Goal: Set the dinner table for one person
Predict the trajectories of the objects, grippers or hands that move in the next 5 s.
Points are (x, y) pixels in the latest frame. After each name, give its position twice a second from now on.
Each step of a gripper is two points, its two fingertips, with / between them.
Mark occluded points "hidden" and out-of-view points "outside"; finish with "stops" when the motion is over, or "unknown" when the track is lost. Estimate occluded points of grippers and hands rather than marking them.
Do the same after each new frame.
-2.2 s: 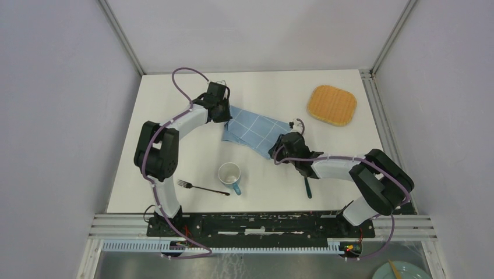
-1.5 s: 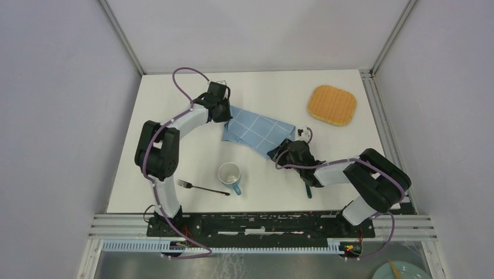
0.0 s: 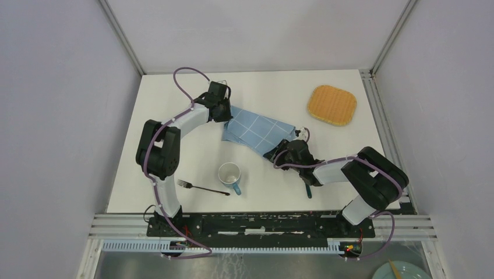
robot's right gripper: (264, 155)/(270, 159) (263, 154)/(268, 158) (259, 151)/(264, 155) (256, 149)/(260, 151) (257, 147)/(260, 149) (258, 143)/(261, 145) (261, 138)/(265, 140) (260, 134)/(265, 136) (259, 125)/(264, 126) (257, 100)/(262, 101) (269, 112)/(274, 114)

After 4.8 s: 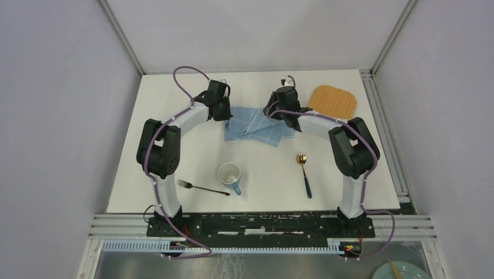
blue checked napkin: (259, 126) (258, 126) (259, 126) (259, 125) (258, 124) (258, 123) (257, 123) (258, 123) (258, 121) (257, 115) (257, 107)
robot's left gripper: (230, 118)/(230, 118) (230, 118)/(230, 118) (231, 118)/(231, 118) (231, 118)/(231, 118) (231, 118)/(231, 118) (231, 117)/(231, 117) (231, 117)/(231, 117) (231, 117)/(231, 117) (232, 112)/(232, 112) (230, 99)/(230, 99) (225, 95)/(225, 95)
robot's right gripper: (265, 110)/(270, 111) (274, 130)/(279, 132) (274, 140)/(279, 142) (275, 144)/(279, 147) (271, 141)/(275, 145) (268, 138)/(271, 140) (268, 136)/(268, 136) (266, 118)/(266, 118) (263, 105)/(263, 105) (266, 95)/(266, 95) (271, 81)/(271, 81)

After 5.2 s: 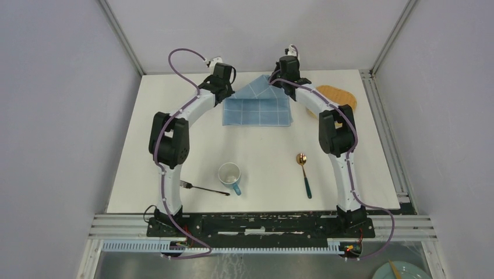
robot's right gripper: (271, 78)/(271, 78) (271, 79)/(274, 80) (277, 85)/(282, 87) (265, 94)/(269, 94) (262, 109)/(263, 110) (260, 113)/(261, 114) (260, 120)/(260, 120) (259, 135)/(259, 135) (258, 141)/(258, 141) (253, 121)/(253, 121) (253, 121)/(253, 121)

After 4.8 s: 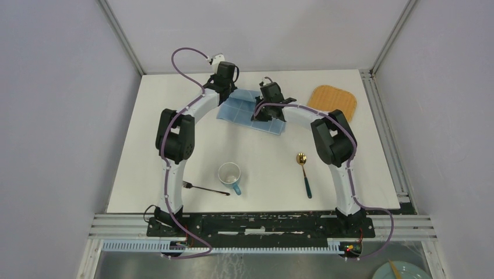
robot's left gripper: (227, 86)/(227, 86) (227, 86)/(227, 86) (227, 86)/(227, 86) (227, 80)/(232, 78) (220, 80)/(234, 75) (220, 77)/(225, 75) (221, 95)/(221, 95) (217, 102)/(226, 99) (217, 109)/(226, 106) (223, 106)/(223, 106) (226, 94)/(226, 94)

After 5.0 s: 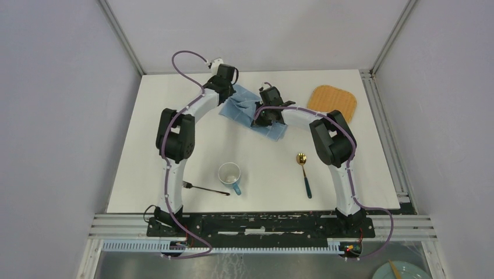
blue checked napkin: (252, 112) (252, 112) (252, 115) (256, 131) (265, 154) stops
robot's left gripper: (226, 91)/(226, 91) (232, 77)/(232, 77) (230, 87)/(230, 87) (228, 82)/(228, 82) (224, 85)/(224, 85) (223, 86)/(223, 86) (223, 86)/(223, 86) (225, 88)/(225, 88) (227, 96)/(227, 96) (229, 103)/(231, 102) (225, 123)/(231, 122)
robot's right gripper: (252, 126)/(252, 126) (252, 127)/(252, 127) (253, 129)/(253, 129) (260, 148)/(260, 148) (274, 169)/(274, 169) (271, 159)/(275, 159) (281, 158)/(284, 158) (294, 174)/(299, 174) (291, 177)/(298, 179) (293, 169)/(300, 171) (293, 167)/(300, 169)

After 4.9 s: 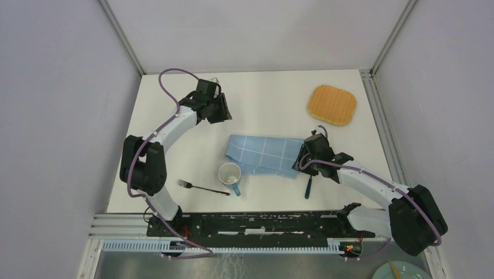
blue mug with white interior: (230, 176) (230, 176) (230, 176) (231, 176) (231, 176) (230, 176) (230, 177) (232, 178) (235, 176) (248, 152) (267, 116)
robot's left gripper: (225, 120)/(231, 118) (221, 125)/(226, 124) (212, 124)/(216, 122) (207, 126)/(211, 124) stops
robot's right gripper: (293, 167)/(300, 169) (284, 155)/(291, 156) (256, 147)/(263, 145) (246, 169)/(252, 165) (238, 178)/(244, 173) (235, 174)/(241, 169) (233, 172)/(239, 167) (238, 175)/(241, 172) (240, 173)/(240, 173) (251, 146)/(252, 146) (281, 108)/(282, 108)

